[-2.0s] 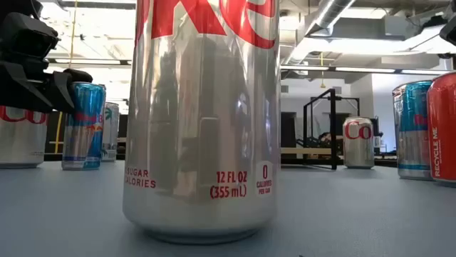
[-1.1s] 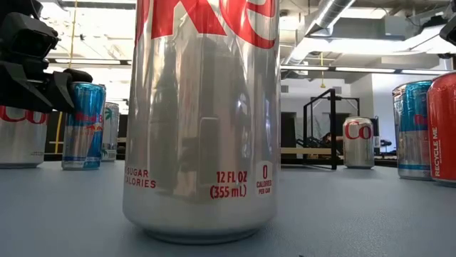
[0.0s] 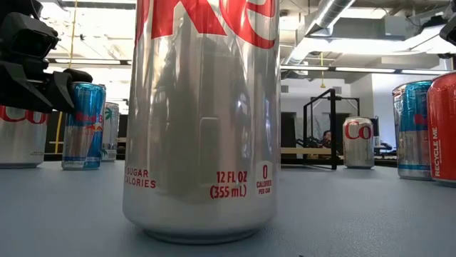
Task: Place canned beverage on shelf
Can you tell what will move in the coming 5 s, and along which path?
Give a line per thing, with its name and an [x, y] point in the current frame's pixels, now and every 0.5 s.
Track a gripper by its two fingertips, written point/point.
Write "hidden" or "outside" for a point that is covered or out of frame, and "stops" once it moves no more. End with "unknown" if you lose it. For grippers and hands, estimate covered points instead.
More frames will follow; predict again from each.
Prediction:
robot's left gripper: [73, 109]/[54, 109] [73, 109]/[54, 109] [87, 97]/[72, 96] [103, 48]/[90, 38] [117, 34]/[108, 24] [128, 31]/[124, 24] [122, 53]/[118, 39] [119, 74]/[107, 60] [108, 94]/[96, 86] [105, 101]/[93, 95] [113, 84]/[103, 76]
robot's right gripper: outside outside outside [423, 17]/[423, 17] outside [352, 4]/[350, 7] [322, 9]/[319, 18] [311, 22]/[309, 30] stops

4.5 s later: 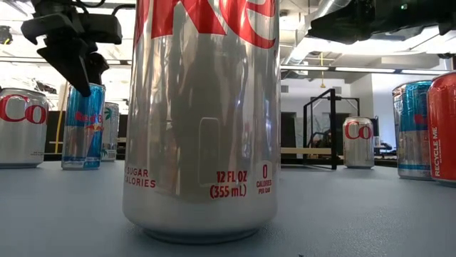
robot's left gripper: [105, 101]/[93, 95] [113, 84]/[103, 76] [190, 21]/[185, 13] [203, 72]/[201, 70] [196, 96]/[195, 93] [198, 100]/[198, 97] [194, 108]/[194, 105] [194, 107]/[191, 105] [197, 96]/[191, 95] [200, 100]/[192, 98] [203, 101]/[195, 97]

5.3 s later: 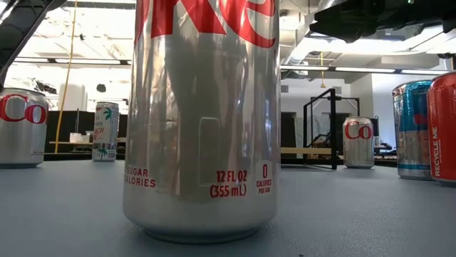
robot's left gripper: [205, 94]/[204, 89] [189, 95]/[198, 91] [191, 95]/[199, 90] [188, 103]/[196, 99] [189, 104]/[195, 101] [193, 103]/[190, 102] [189, 100]/[184, 98] [191, 99]/[185, 98] [191, 103]/[185, 102] stops

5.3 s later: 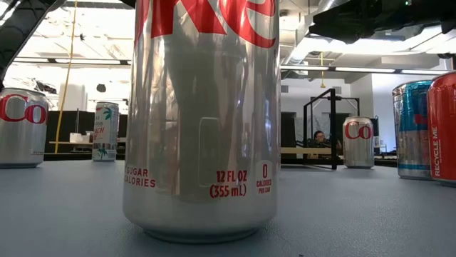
robot's left gripper: [194, 101]/[188, 102] [197, 99]/[189, 100] [202, 37]/[196, 26] outside [149, 1]/outside [153, 4]/outside stops
robot's right gripper: [314, 20]/[310, 29] [314, 20]/[310, 30] [313, 15]/[308, 28] [289, 12]/[279, 25] [266, 19]/[255, 37] [278, 38]/[257, 50] [261, 35]/[243, 44] [246, 22]/[231, 30] [245, 17]/[231, 26] [244, 19]/[230, 26] [231, 17]/[220, 22]

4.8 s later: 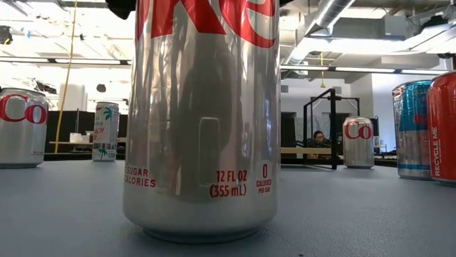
robot's left gripper: [153, 4]/outside [153, 5]/outside [153, 5]/outside [153, 5]/outside [152, 6]/outside [152, 6]/outside [152, 6]/outside [152, 7]/outside [153, 5]/outside [156, 14]/[148, 9] [155, 27]/[148, 23]
robot's right gripper: [239, 13]/[225, 21] [242, 9]/[223, 21] [265, 16]/[233, 33] [267, 44]/[232, 57] [276, 76]/[243, 85] [271, 81]/[250, 87] [277, 80]/[257, 87] [275, 53]/[262, 61] [250, 64]/[249, 67] [233, 82]/[234, 86] [224, 99]/[226, 102]

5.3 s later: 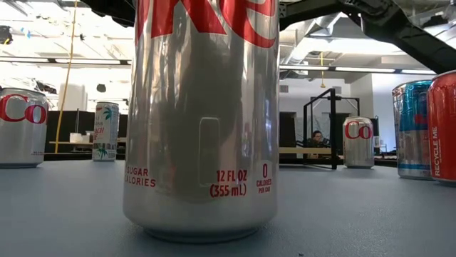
robot's left gripper: [155, 26]/[147, 21] [154, 26]/[147, 21] [154, 26]/[147, 21] [154, 26]/[146, 21] [154, 26]/[146, 21] [154, 27]/[146, 21] [154, 26]/[145, 20] [154, 26]/[145, 20] [140, 24]/[130, 18] [126, 22]/[123, 18] [114, 20]/[114, 20]
robot's right gripper: [223, 100]/[224, 102] [217, 99]/[218, 100] [216, 96]/[218, 100] [214, 98]/[217, 99] [214, 98]/[218, 100] [214, 96]/[218, 99] [213, 90]/[217, 92] [236, 50]/[233, 61] [236, 89]/[236, 90] [231, 120]/[231, 120] [229, 123]/[229, 123]

